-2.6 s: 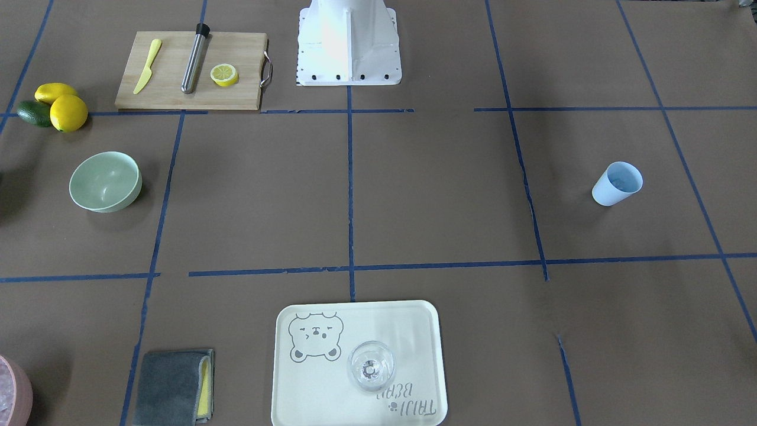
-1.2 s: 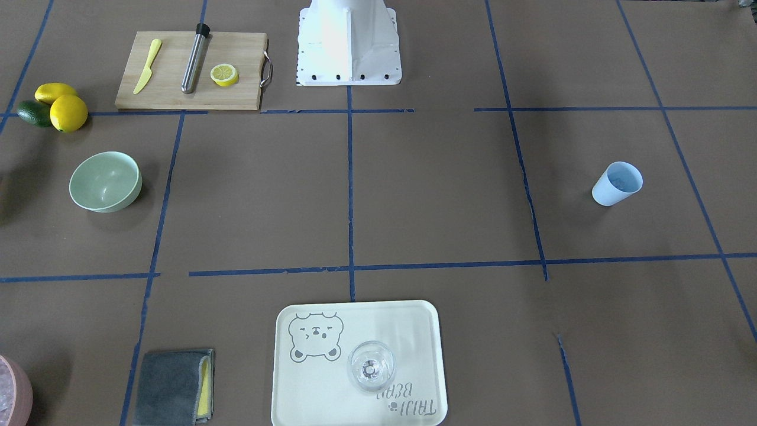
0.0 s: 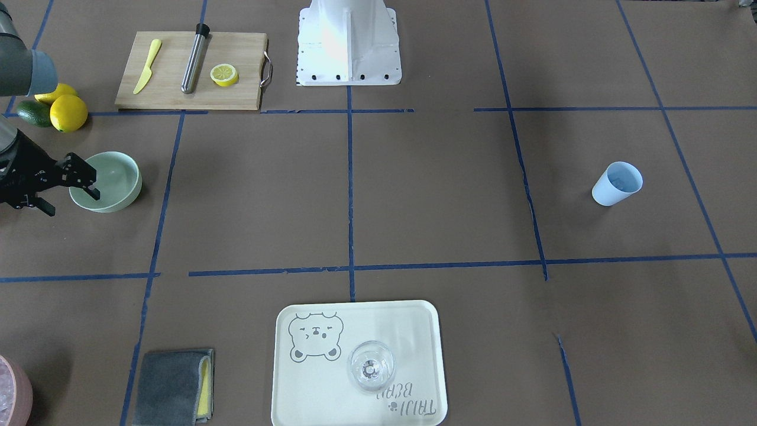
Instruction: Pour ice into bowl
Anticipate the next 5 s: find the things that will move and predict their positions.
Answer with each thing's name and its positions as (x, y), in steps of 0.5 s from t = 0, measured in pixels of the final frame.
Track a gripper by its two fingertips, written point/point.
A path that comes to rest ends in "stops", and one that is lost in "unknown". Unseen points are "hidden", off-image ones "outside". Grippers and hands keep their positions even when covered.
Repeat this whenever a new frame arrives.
light green bowl: (105, 182) (110, 186) (119, 195) (213, 199) (320, 199) (394, 189) (449, 181) stops
robot's right gripper: (99, 199)/(58, 214) (94, 204)/(65, 215) (88, 210)/(86, 211) (167, 217)/(165, 217) (301, 207)/(299, 208) (403, 189)/(401, 190) (421, 186)/(419, 187) (430, 194)/(401, 197) (319, 250)/(269, 258) (110, 269)/(50, 292) outside

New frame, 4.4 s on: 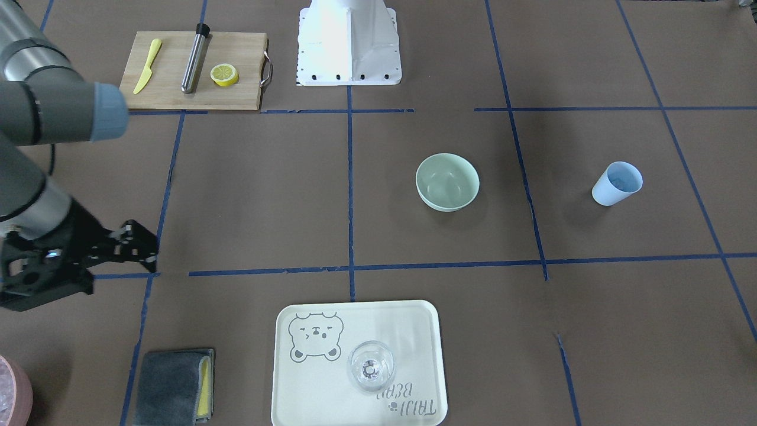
robot's left gripper: outside outside outside/(717, 144) (721, 163)/(671, 150) (661, 157)/(620, 152) (659, 156)/(618, 155) (645, 168)/(605, 169) (629, 180)/(590, 181) (629, 186)/(591, 188) (634, 193)/(597, 195) (631, 197)/(595, 200)
robot's right gripper: (162, 268)/(105, 288) outside outside outside outside outside stops

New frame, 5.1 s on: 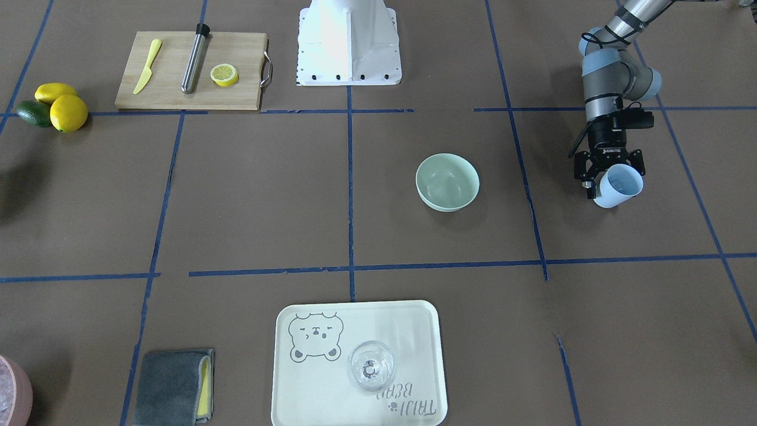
light blue cup: (619, 186) (603, 182) (587, 179) (568, 176) (543, 175) (517, 174) (502, 173) (498, 173) stops
robot's left gripper: (631, 198)/(595, 200) (628, 202)/(599, 204) (615, 200)/(587, 200) (574, 198)/(542, 196) (554, 196)/(521, 197) (536, 193)/(510, 200) (512, 188)/(494, 196) (509, 186)/(499, 196) (505, 186)/(501, 196) (500, 185)/(502, 196) (498, 183)/(502, 194)

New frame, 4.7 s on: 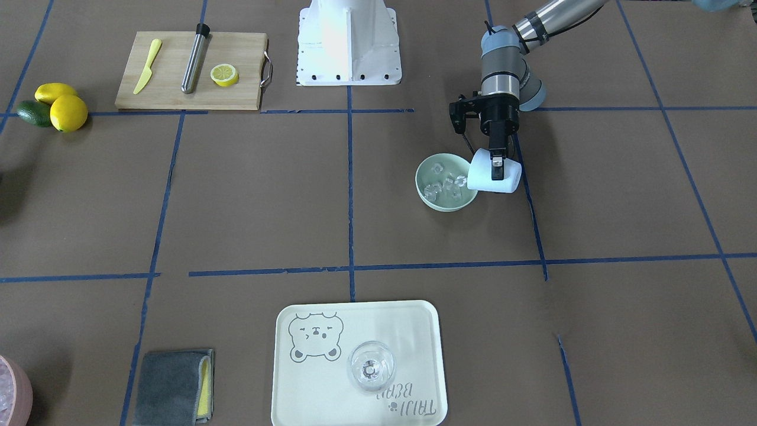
light blue cup: (493, 173) (493, 168) (492, 163) (488, 152) (472, 122) (456, 93) (456, 73) (494, 77) (532, 80) (571, 101) (613, 137)
robot's left gripper: (499, 184)/(502, 195) (498, 183)/(502, 194) (498, 182)/(502, 194) (500, 163)/(497, 179) (492, 137)/(470, 150) (466, 116)/(434, 110) (457, 99)/(426, 89) (469, 102)/(439, 92) (527, 102)/(498, 89) (578, 125)/(547, 111) (617, 161)/(586, 153)

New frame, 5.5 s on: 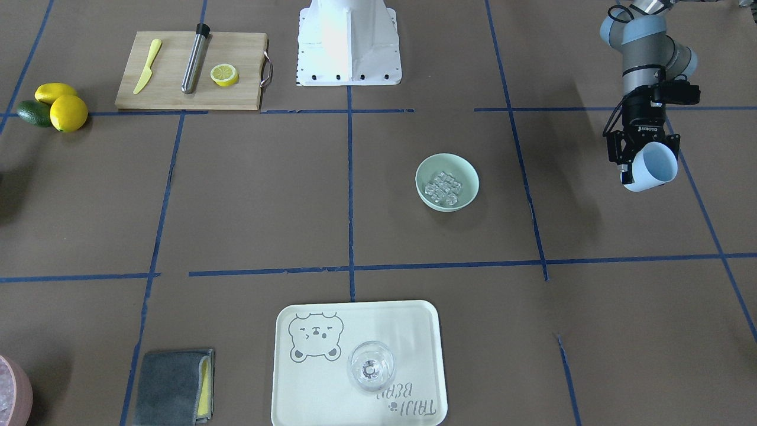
light blue cup: (651, 167) (648, 180) (642, 184) (633, 183) (625, 182) stops
robot's left gripper: (657, 185)/(628, 184) (658, 198)/(631, 199) (651, 204)/(623, 205) (642, 203)/(616, 204) (635, 198)/(606, 199) (640, 194)/(603, 195) (649, 187)/(611, 187) (666, 186)/(624, 186) (716, 201)/(661, 201) outside/(722, 208) outside

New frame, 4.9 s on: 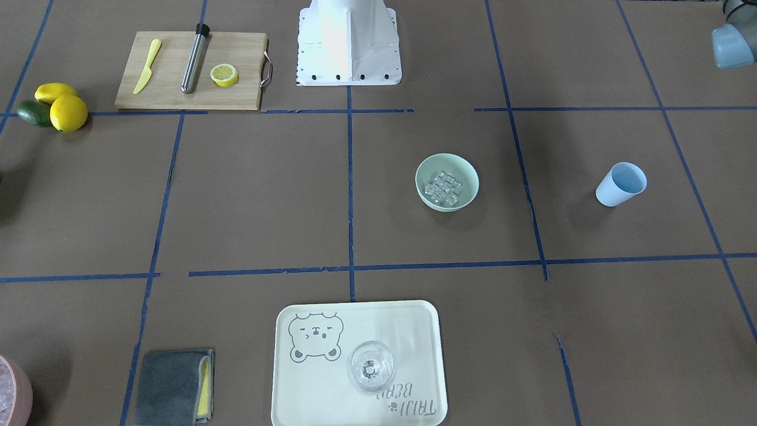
light green bowl: (447, 182) (447, 182) (447, 182) (447, 182) (447, 182) (447, 182) (447, 182) (447, 182) (445, 183) (361, 185) (200, 188)
clear ice cubes: (442, 189) (442, 189) (442, 189) (442, 189) (442, 189) (442, 189) (442, 189) (442, 189) (442, 189) (364, 191) (210, 195)
robot's right gripper: outside outside outside (37, 150)/outside (259, 160)/(212, 179) (381, 163)/(338, 174) (431, 171)/(391, 176) (432, 187)/(409, 189) (427, 185)/(425, 186) (345, 207)/(343, 207) (175, 216)/(173, 216)

